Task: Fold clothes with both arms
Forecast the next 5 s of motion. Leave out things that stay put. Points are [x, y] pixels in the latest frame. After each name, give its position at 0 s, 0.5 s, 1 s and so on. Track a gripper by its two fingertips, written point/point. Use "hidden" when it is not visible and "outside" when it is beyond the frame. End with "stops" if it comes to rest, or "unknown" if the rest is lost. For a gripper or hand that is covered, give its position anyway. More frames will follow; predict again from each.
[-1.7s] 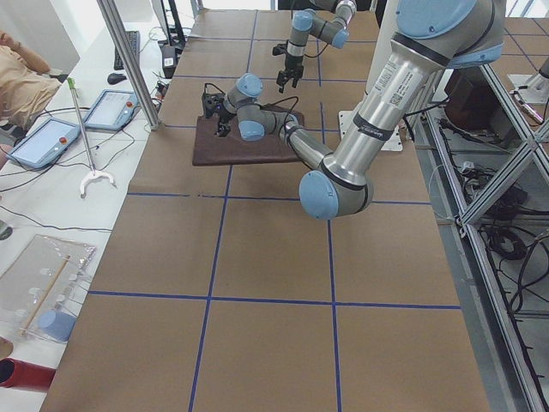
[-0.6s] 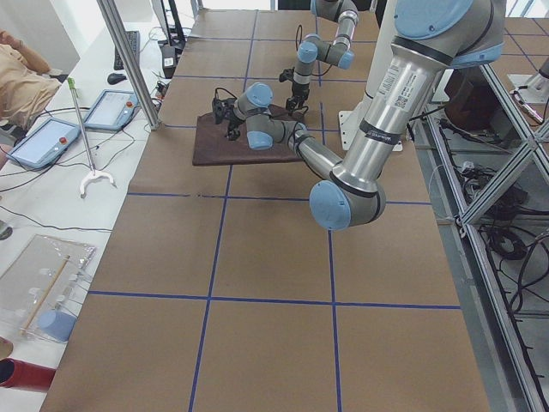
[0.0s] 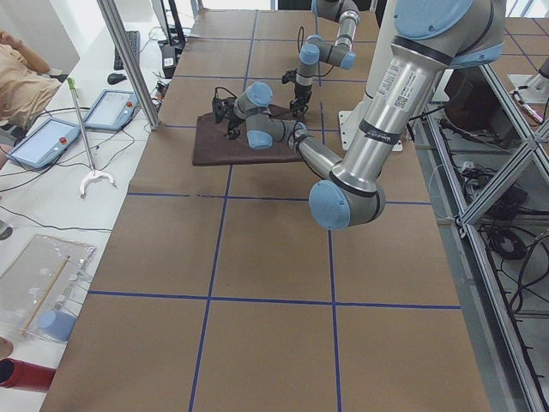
dark brown shirt: [249, 136] [251, 135] [253, 134] [257, 132] [263, 131] [268, 129] stops
robot's left gripper: [225, 135]/[223, 114] [225, 134]/[223, 113] [225, 133]/[223, 112] [243, 128]/[239, 108] [291, 135]/[284, 119] [317, 153]/[309, 139] [326, 157]/[319, 145] [330, 158]/[323, 147] [330, 158]/[325, 150] [325, 154]/[325, 154] [322, 145]/[322, 145]
robot's right gripper: [294, 117]/[301, 112] [296, 117]/[300, 114] [299, 114]/[299, 114] [304, 106]/[305, 106] [315, 106]/[316, 106] stops

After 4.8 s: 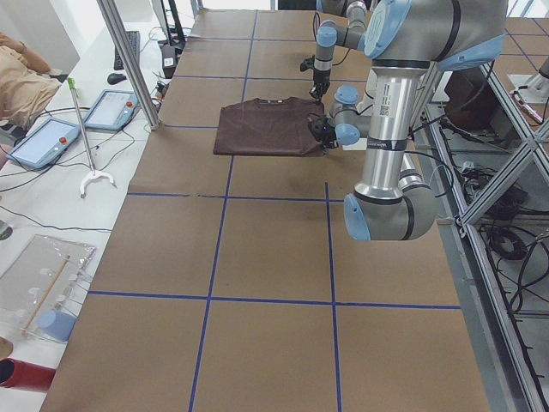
dark brown shirt: [270, 127] [275, 125] [279, 124] [270, 125] [261, 126] stops
robot's left gripper: [322, 148]/[322, 148] [327, 137]/[327, 137] [331, 120]/[331, 120] [299, 114]/[299, 114] [263, 121]/[263, 121] [214, 142]/[214, 132] [208, 144]/[209, 126] [196, 171]/[205, 152] [167, 210]/[187, 190] [192, 258]/[207, 232] [226, 270]/[232, 240]
robot's right gripper: [317, 105]/[318, 105] [319, 102]/[319, 101] [317, 89]/[317, 88] [289, 79]/[290, 79] [262, 86]/[262, 86] [221, 98]/[230, 95] [211, 82]/[223, 77] [220, 51]/[228, 46] [234, 14]/[238, 8] [260, 4]/outside [267, 7]/outside

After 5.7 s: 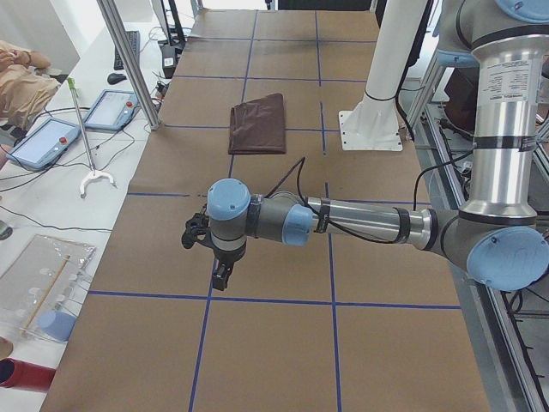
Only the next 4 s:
robot's left gripper: [223, 285]/[236, 257] [222, 289]/[235, 260] [224, 290]/[236, 262] [224, 289]/[237, 261] [224, 288]/[236, 260] [224, 288]/[236, 259] [224, 286]/[236, 258] [229, 290]/[240, 261] [244, 303]/[249, 272]

